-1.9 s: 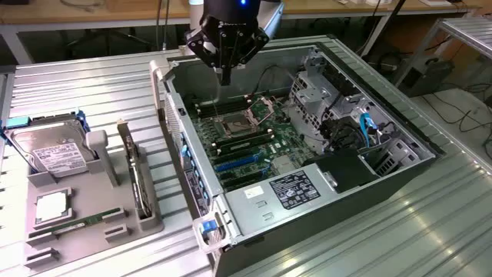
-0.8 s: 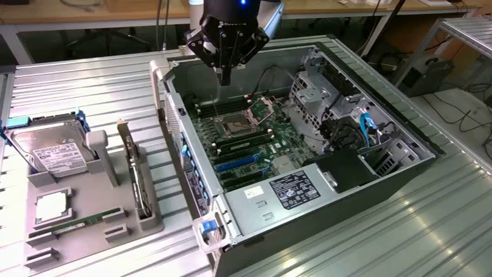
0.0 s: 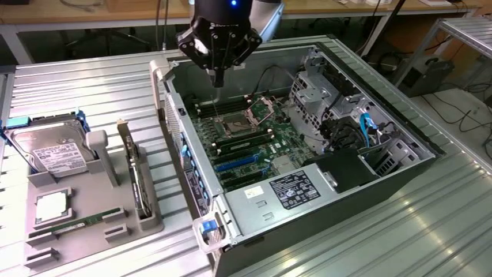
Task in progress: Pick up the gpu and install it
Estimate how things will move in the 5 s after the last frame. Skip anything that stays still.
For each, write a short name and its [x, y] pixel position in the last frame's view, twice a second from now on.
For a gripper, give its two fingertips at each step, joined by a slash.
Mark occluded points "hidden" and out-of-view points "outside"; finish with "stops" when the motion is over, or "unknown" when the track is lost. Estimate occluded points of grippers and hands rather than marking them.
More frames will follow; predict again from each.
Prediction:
gripper: [217, 84]/[217, 84] [206, 88]/[206, 88] [185, 96]/[185, 96] [173, 102]/[172, 102] [159, 109]/[159, 109] [146, 116]/[146, 116] [134, 124]/[134, 124] [123, 132]/[123, 132] stops

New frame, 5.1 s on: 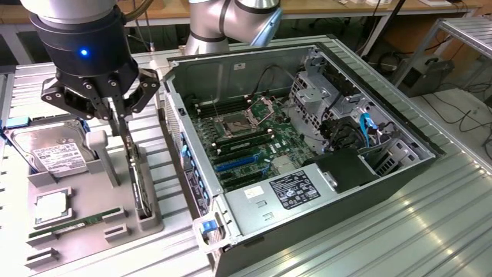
gripper: [123, 132]/[122, 132] [132, 131]/[113, 134] [135, 134]/[112, 138] [136, 138]/[114, 143] [138, 142]/[115, 147] [139, 146]/[117, 150] [140, 149]/[118, 154] [141, 153]/[119, 157] [141, 156]/[121, 161] [142, 159]/[121, 164] [142, 164]/[122, 168]

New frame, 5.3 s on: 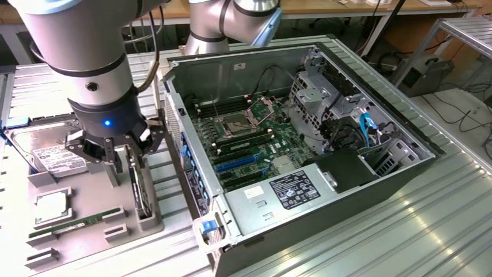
gripper: [143, 166]/[123, 170] [143, 169]/[124, 174] [144, 174]/[125, 179] [144, 177]/[125, 181] [144, 178]/[126, 182] [145, 178]/[127, 182] [145, 178]/[127, 182] [140, 179]/[131, 182] [141, 178]/[131, 181] [141, 175]/[131, 178] [141, 170]/[131, 173]

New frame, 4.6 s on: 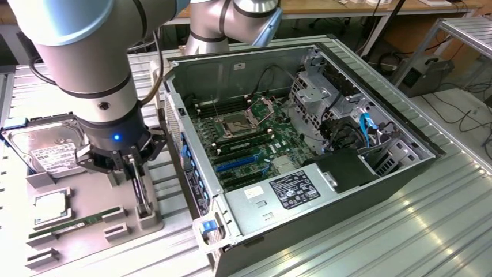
graphics card: [135, 173] [135, 169] [135, 163] [135, 155] [136, 146] [137, 137] [143, 126] [151, 115] [158, 104] [176, 97] [196, 91]
gripper: [141, 174]/[131, 177] [141, 169]/[131, 172] [141, 163]/[131, 166] [140, 154]/[130, 157] [140, 142]/[129, 145] [142, 133]/[130, 136] [146, 122]/[133, 125] [151, 108]/[138, 111] [160, 93]/[146, 95] [179, 80]/[166, 82] [197, 77]/[184, 79]

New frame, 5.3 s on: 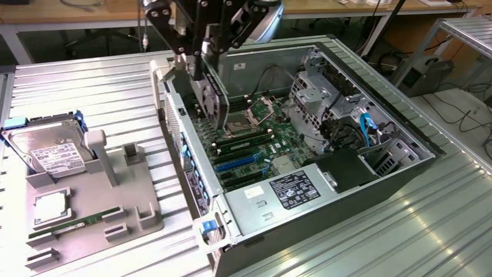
graphics card: [208, 87] [224, 86] [240, 86] [256, 85] [270, 85] [278, 86] [285, 88] stops
gripper: [207, 75]/[195, 77] [230, 72]/[219, 74] [246, 73]/[236, 75] [264, 76]/[254, 77] [276, 78]/[267, 79] [286, 79]/[278, 81] [291, 81]/[283, 82] [291, 83]/[282, 85] stops

